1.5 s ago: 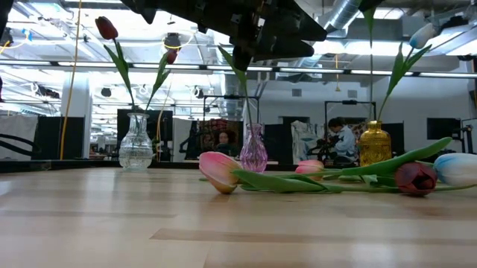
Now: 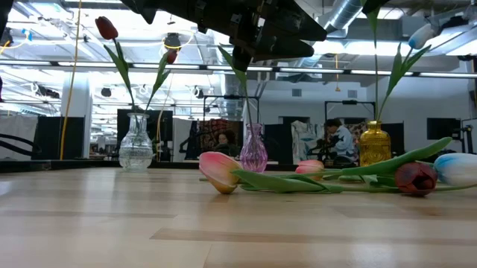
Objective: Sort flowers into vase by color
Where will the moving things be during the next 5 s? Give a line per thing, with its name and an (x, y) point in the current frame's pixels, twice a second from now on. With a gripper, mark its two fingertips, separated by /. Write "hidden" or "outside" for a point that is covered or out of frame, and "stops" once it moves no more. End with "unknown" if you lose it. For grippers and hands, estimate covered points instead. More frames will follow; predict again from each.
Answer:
white tulip: (375, 37) (374, 46) (375, 53) (377, 57) (377, 60) (377, 68) (378, 74) stops
robot's left gripper: (314, 51)/(325, 38) (314, 51)/(325, 38) (314, 51)/(325, 38) (314, 51)/(325, 38) (314, 51)/(325, 37) (313, 53)/(324, 40) (313, 54)/(324, 41) (313, 54)/(324, 41) (313, 53)/(324, 41) (317, 49)/(327, 37) (318, 74)/(328, 65)
robot's right gripper: (363, 12)/(364, 12) (362, 27)/(363, 27) (362, 29)/(363, 29) (367, 32)/(369, 32) (368, 35)/(370, 35) (367, 42)/(375, 42) (366, 31)/(376, 32) outside/(369, 6) outside outside outside

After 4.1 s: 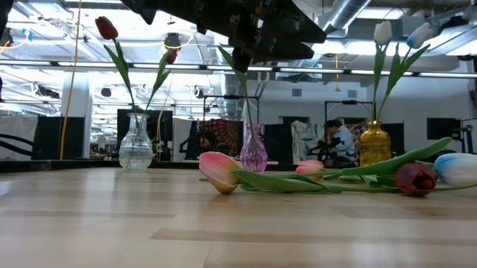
blue and white tulip: (388, 168) (388, 168) (388, 168) (388, 169) (386, 169) (383, 169) (370, 169) (358, 170) (348, 132) (317, 61) (306, 24)
dark red tulip: (397, 179) (397, 179) (397, 179) (396, 179) (394, 179) (393, 179) (390, 178) stops
robot's left gripper: (314, 53)/(324, 40) (317, 49)/(327, 36) (321, 89)/(331, 83) (360, 156)/(374, 161) (347, 169)/(359, 178) (336, 178)/(343, 185) (337, 182)/(340, 184) (345, 182)/(348, 183) (339, 142)/(339, 142) (321, 69)/(321, 69) (320, 26)/(320, 26)
robot's right gripper: outside outside outside (398, 39)/(386, 48) (439, 66)/(416, 86) (419, 60)/(398, 85) (395, 70)/(381, 91) (393, 71)/(380, 91) (385, 40)/(372, 69) outside/(362, 31) (350, 1)/(349, 27)

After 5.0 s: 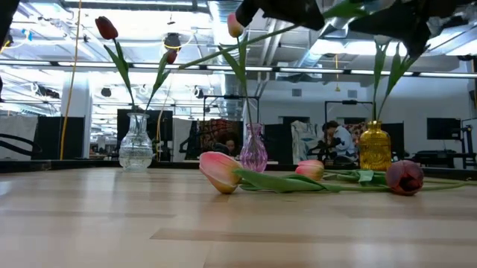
blue and white tulip: (306, 24) (303, 13) (303, 5) (312, 6) (331, 10) (357, 10) (382, 9) (389, 41) (372, 36) (379, 33) (383, 37)
robot's left gripper: (320, 26)/(320, 26) outside outside outside (321, 18)/(332, 12) (295, 63)/(303, 61) (300, 67)/(308, 65) stops
robot's right gripper: (350, 1)/(349, 27) outside outside outside outside outside (375, 8)/(376, 9) (380, 40)/(381, 40) (367, 14)/(368, 14) (374, 8)/(375, 8) (377, 15)/(378, 14)

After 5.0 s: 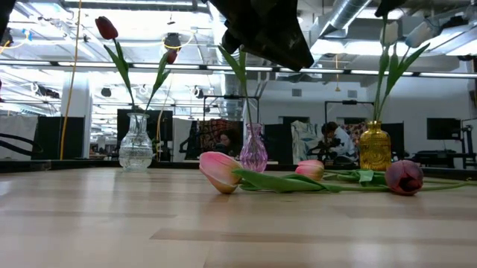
blue and white tulip: (383, 37) (382, 42) (382, 42) (382, 39) (382, 42) (379, 43) (380, 44) (381, 46) (382, 50) (379, 57) (377, 65)
robot's right gripper: (377, 15)/(378, 14) (376, 18)/(376, 18) (377, 23)/(378, 23) (375, 14)/(376, 14) (375, 17)/(377, 17) (374, 18)/(375, 18) (375, 20)/(377, 20) (376, 21)/(378, 21) (376, 25)/(378, 25) (371, 36)/(373, 36) (370, 48)/(372, 48)

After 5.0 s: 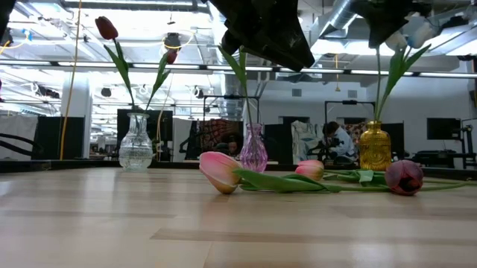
blue and white tulip: (377, 65) (368, 64) (368, 70) (366, 75) (364, 78) (361, 82) stops
robot's left gripper: (301, 67)/(310, 64) (301, 67)/(310, 64) (302, 67)/(311, 64) (302, 67)/(311, 64) (302, 67)/(311, 64) (302, 67)/(311, 64) (302, 67)/(311, 64) (303, 61)/(311, 57) (293, 72)/(300, 67) (288, 78)/(296, 72) (287, 80)/(298, 71)
robot's right gripper: (370, 48)/(372, 48) (360, 45)/(361, 45) (360, 52)/(361, 52) (357, 67)/(359, 66) (360, 68)/(362, 67) (361, 68)/(370, 64) (367, 43)/(377, 40) (368, 16)/(376, 23) outside/(382, 1) outside outside

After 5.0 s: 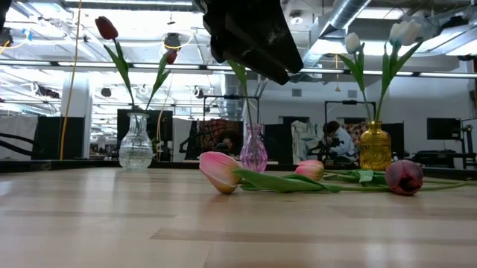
pink tulip: (298, 179) (298, 179) (298, 179) (298, 179) (295, 177) (282, 155) (278, 131) (276, 132) (276, 132) (276, 132) (289, 110)
dark red tulip: (388, 178) (388, 178) (388, 178) (388, 178) (385, 176) (372, 169) (373, 147) (375, 153) (376, 154) (375, 153) (392, 127)
robot's left gripper: (287, 80)/(298, 71) (287, 95)/(300, 88) (280, 149)/(291, 153) (267, 186)/(277, 196) (265, 188)/(267, 189) (251, 160)/(251, 160) (244, 132)/(244, 132) (241, 133)/(241, 133) (240, 133)/(240, 133) (241, 132)/(241, 132) (249, 125)/(249, 125)
robot's right gripper: outside (437, 26)/(415, 35) (416, 23)/(381, 36) (388, 103)/(359, 102) (374, 144)/(348, 140) (328, 136)/(314, 132) (308, 133)/(301, 130) (315, 136)/(312, 136) stops

